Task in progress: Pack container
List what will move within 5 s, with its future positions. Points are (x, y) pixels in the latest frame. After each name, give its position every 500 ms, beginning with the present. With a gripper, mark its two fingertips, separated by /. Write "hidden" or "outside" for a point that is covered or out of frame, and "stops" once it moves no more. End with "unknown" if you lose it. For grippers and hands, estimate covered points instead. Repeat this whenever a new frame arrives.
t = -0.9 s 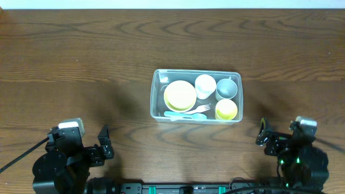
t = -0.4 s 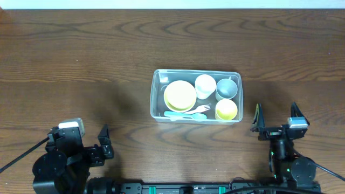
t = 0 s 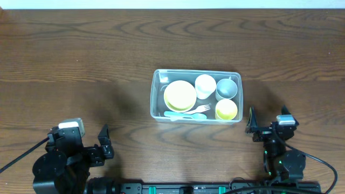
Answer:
robot's left gripper: (72, 130)/(106, 126) (72, 130)/(106, 126) (72, 130)/(106, 126) (72, 130)/(106, 126) (72, 130)/(106, 126) (72, 137)/(106, 132) (73, 114)/(105, 110) (78, 109)/(108, 106) (80, 113)/(109, 108) stops

